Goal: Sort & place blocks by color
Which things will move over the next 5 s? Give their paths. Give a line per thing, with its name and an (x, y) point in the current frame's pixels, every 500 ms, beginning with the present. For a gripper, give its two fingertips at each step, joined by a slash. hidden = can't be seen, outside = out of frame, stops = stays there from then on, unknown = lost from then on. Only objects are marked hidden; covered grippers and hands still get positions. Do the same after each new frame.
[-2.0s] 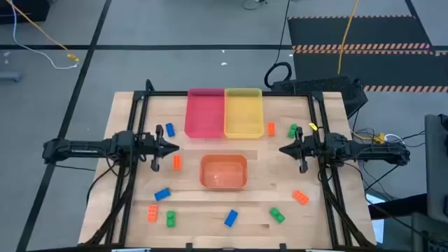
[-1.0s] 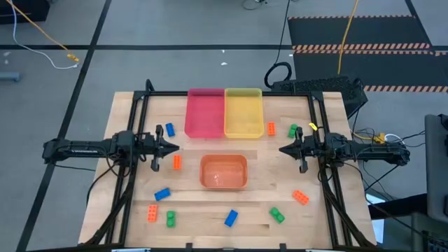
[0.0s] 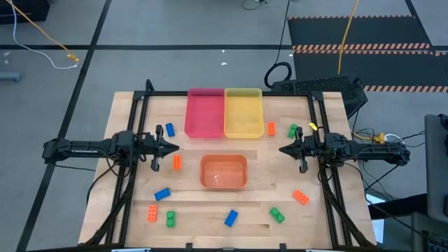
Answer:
robot's left gripper: (180, 148)/(180, 149) (180, 148)/(180, 149) (180, 148)/(180, 149) (180, 148)/(180, 149) (180, 148)/(180, 149) (180, 143)/(180, 145) (173, 122)/(178, 131) (162, 113)/(171, 118) (154, 120)/(166, 124) (159, 123)/(172, 126) (162, 125)/(174, 129)
robot's right gripper: (279, 151)/(279, 151) (279, 151)/(279, 151) (279, 151)/(279, 151) (279, 151)/(279, 151) (279, 151)/(279, 151) (281, 140)/(281, 139) (284, 128)/(289, 119) (279, 120)/(287, 110) (275, 116)/(284, 107) stops

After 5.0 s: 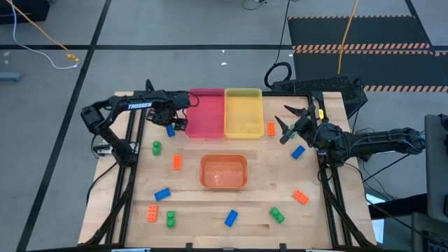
blue block: (170, 130) (170, 130) (170, 130) (170, 130) (168, 128) (177, 116) (194, 105) (197, 105) (202, 109) stops
robot's left gripper: (162, 125)/(174, 129) (162, 129)/(174, 132) (164, 128)/(176, 131) (168, 128)/(173, 129) (165, 128)/(170, 130) (178, 102)/(183, 104) (193, 101)/(198, 104) (195, 101)/(201, 104) (196, 97)/(205, 103) (215, 82)/(222, 91) (209, 88)/(215, 97)

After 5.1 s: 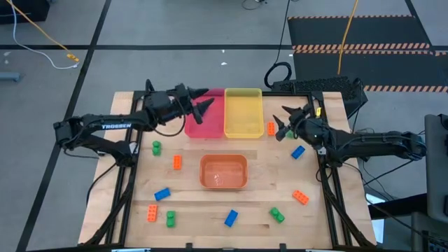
green block: (293, 131) (293, 131) (293, 131) (293, 131) (293, 130) (293, 128) (287, 119) (271, 106) (255, 102) (249, 105) (249, 108)
robot's left gripper: (208, 89)/(214, 98) (211, 101)/(215, 112) (210, 102)/(213, 113) stops
robot's right gripper: (273, 114)/(282, 106) (273, 109)/(282, 102) (285, 119)/(294, 113) (293, 124)/(303, 120) (290, 131)/(300, 127) (291, 131)/(299, 128) (292, 128)/(296, 125) (258, 100)/(262, 98) (248, 103)/(252, 100) (246, 103)/(254, 97) (264, 109)/(273, 103)

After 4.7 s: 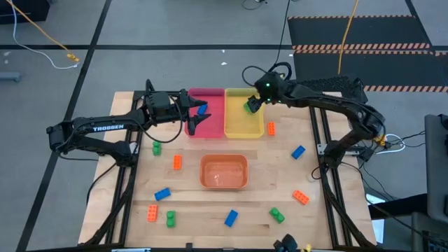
orange block: (271, 129) (271, 129) (271, 129) (271, 129) (273, 129) (278, 130) (278, 131) (277, 134) (276, 137) (266, 143) (244, 154)
robot's right gripper: (248, 98)/(257, 92) (270, 119)/(279, 114) (269, 129)/(278, 126) (269, 127)/(278, 123) (270, 129)/(279, 125) (279, 131)/(289, 127) (277, 130)/(287, 127) (278, 134)/(286, 130) (283, 137)/(287, 134) (264, 148)/(266, 143) (239, 160)/(239, 154)

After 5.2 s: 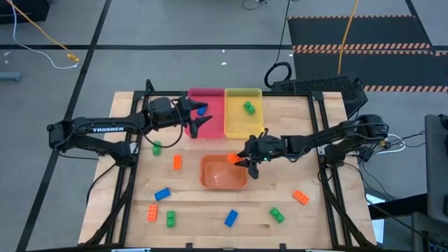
orange block: (234, 159) (232, 169) stops
blue block: hidden hidden hidden hidden (298, 152) (298, 152) hidden (282, 151) (278, 153) stops
robot's right gripper: (234, 163)/(234, 158) (232, 168)/(232, 156) (230, 162)/(230, 148) (254, 136)/(261, 124) (289, 142)/(301, 136) (293, 152)/(305, 147) (275, 151)/(286, 145) (275, 152)/(281, 143) (276, 152)/(278, 142) (277, 156)/(277, 145) (274, 153)/(281, 146)

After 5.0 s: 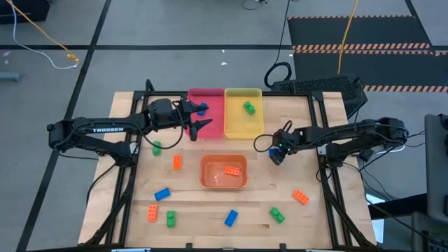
blue block: (275, 151) (276, 151) (277, 151) (276, 151) (269, 145) (247, 130) (225, 120) (215, 117) (212, 121) (209, 132) (209, 132)
robot's right gripper: (274, 153)/(282, 146) (274, 151)/(280, 142) (277, 156)/(281, 146) (276, 156)/(279, 148) (268, 150)/(270, 145) (247, 131)/(248, 126) (222, 123)/(223, 118) (214, 120)/(216, 116) (210, 121)/(214, 111) (211, 120)/(216, 108) (237, 127)/(243, 115)

